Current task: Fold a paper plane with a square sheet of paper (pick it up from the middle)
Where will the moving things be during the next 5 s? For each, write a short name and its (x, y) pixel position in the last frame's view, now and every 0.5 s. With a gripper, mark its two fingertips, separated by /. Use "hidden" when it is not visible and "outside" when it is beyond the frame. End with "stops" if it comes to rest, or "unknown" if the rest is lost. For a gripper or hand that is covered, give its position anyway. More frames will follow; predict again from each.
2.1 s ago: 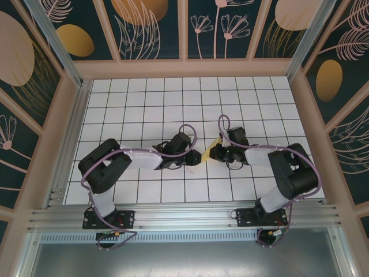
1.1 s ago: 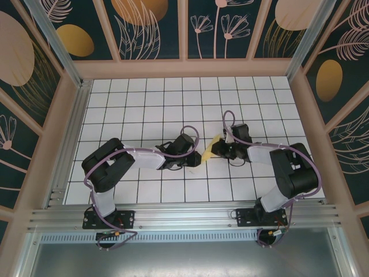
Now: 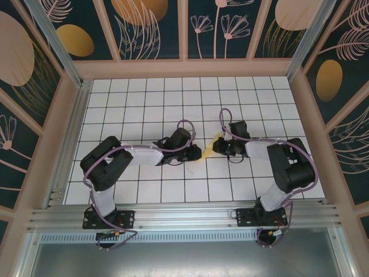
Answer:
robot's left gripper: (199, 155)/(200, 155) (198, 158)/(200, 158) (198, 159)/(200, 159) (197, 161)/(198, 161) (198, 165)/(199, 165) (196, 156)/(198, 156) (203, 153)/(204, 153) (200, 158)/(201, 158) stops
robot's right gripper: (214, 148)/(214, 148) (214, 148)/(214, 148) (213, 147)/(213, 147) (213, 147)/(213, 147) (213, 147)/(213, 147) (213, 146)/(213, 146) (213, 146)/(213, 146) (212, 146)/(212, 146) (214, 140)/(218, 142) (207, 144)/(207, 144) (200, 149)/(200, 149)

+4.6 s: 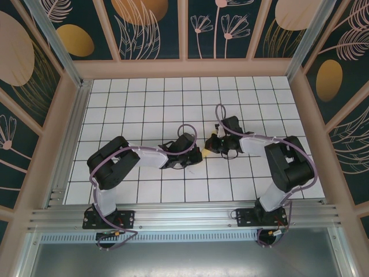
yellow folded paper: (210, 146) (210, 146) (210, 146) (210, 146) (210, 146) (209, 146) (210, 146) (209, 146) (207, 148) (206, 149) (202, 147)
robot's left gripper: (200, 159)/(200, 159) (200, 159)/(200, 159) (200, 159)/(200, 159) (200, 159)/(200, 159) (200, 159)/(200, 159) (199, 160)/(199, 160) (199, 161)/(199, 161) (199, 161)/(199, 160) (194, 149)/(205, 150) (199, 146)/(207, 150) (192, 148)/(192, 148)
robot's right gripper: (205, 147)/(205, 147) (200, 149)/(200, 149) (206, 144)/(206, 144) (214, 134)/(214, 134) (222, 127)/(223, 127) (206, 129)/(207, 129) (203, 136)/(204, 136) (218, 124)/(218, 125) (223, 121)/(231, 127) (228, 127)/(238, 138) (224, 132)/(234, 140)

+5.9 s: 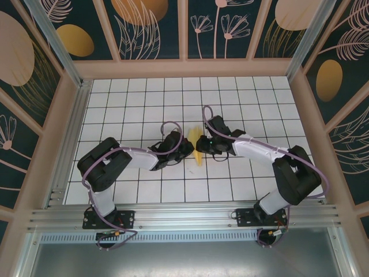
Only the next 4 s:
yellow folded paper: (196, 143) (196, 144) (194, 146) (197, 135) (200, 123) stops
robot's left gripper: (192, 147)/(192, 147) (192, 148)/(192, 148) (191, 149)/(191, 149) (178, 146)/(184, 141) (157, 147)/(165, 139) (144, 143)/(155, 134) (90, 138)/(108, 124) (91, 141)/(111, 133) (95, 131)/(116, 126)
robot's right gripper: (199, 148)/(202, 148) (196, 152)/(202, 152) (197, 156)/(200, 156) (201, 143)/(201, 143) (202, 130)/(205, 130) (200, 117)/(212, 117) (254, 103)/(275, 112) (259, 124)/(279, 132) (253, 124)/(272, 128)

